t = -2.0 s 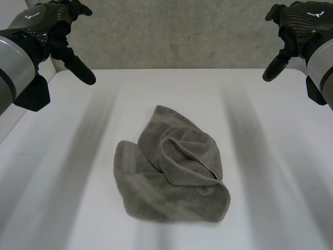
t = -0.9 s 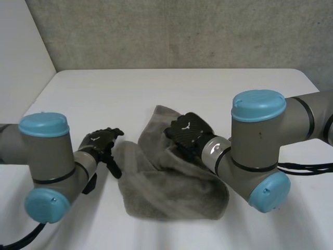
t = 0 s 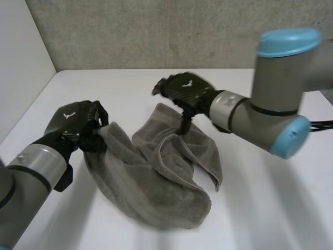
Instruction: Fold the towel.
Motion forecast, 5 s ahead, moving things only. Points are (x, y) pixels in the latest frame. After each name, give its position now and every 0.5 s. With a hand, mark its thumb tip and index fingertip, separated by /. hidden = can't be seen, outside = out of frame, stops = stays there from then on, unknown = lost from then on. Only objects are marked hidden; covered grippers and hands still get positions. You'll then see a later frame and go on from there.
gray towel: (158, 169) (130, 160) (171, 155) (187, 156) (182, 158) (174, 157) (169, 170) (167, 177) stops
left hand: (103, 147)/(106, 129) (83, 110)/(89, 97) (104, 133)/(108, 121) (100, 141)/(104, 131) (84, 128)/(88, 118) (74, 109)/(76, 100) (65, 108)/(68, 98) (62, 114)/(67, 105) (64, 120)/(69, 110) stops
right hand: (183, 132)/(154, 93) (150, 154)/(133, 124) (189, 186)/(164, 163) (221, 185)/(194, 151) (234, 153)/(216, 117) (226, 175)/(211, 148) (228, 169)/(209, 134) (228, 169)/(208, 138) (224, 175)/(209, 153) stops

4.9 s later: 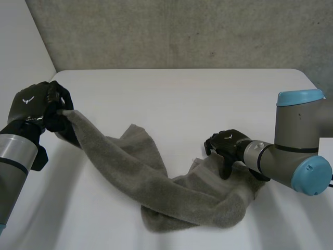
gray towel: (167, 178) (167, 177) (159, 144) (147, 90) (152, 96) (160, 117) (161, 121) (170, 123) (180, 126) (190, 129) (186, 113)
left hand: (65, 122)/(70, 113) (65, 122)/(70, 113) (65, 109)/(69, 100) (64, 88)/(67, 78) (69, 105)/(70, 96) (76, 133)/(75, 123) (75, 140)/(78, 130) (68, 135)/(74, 124) (60, 128)/(67, 115) (52, 121)/(60, 107) (72, 66)/(79, 54)
right hand: (224, 177)/(209, 153) (224, 169)/(211, 154) (225, 143)/(215, 131) (227, 106)/(218, 93) (229, 129)/(218, 110) (232, 167)/(218, 142) (233, 161)/(220, 140) (262, 145)/(252, 126) (297, 129)/(290, 112) (332, 114)/(329, 98) (301, 77)/(289, 64)

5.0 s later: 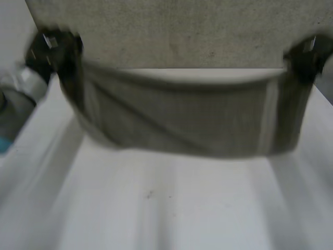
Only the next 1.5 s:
gray towel: (186, 113) (147, 35) (170, 95) (187, 143)
left hand: (72, 66)/(79, 54) (34, 20)/(34, 9) (51, 91)/(53, 79) (63, 147)/(69, 134)
right hand: (301, 77)/(289, 64) (290, 44)/(280, 27) (310, 105)/(297, 90) (327, 153)/(311, 141)

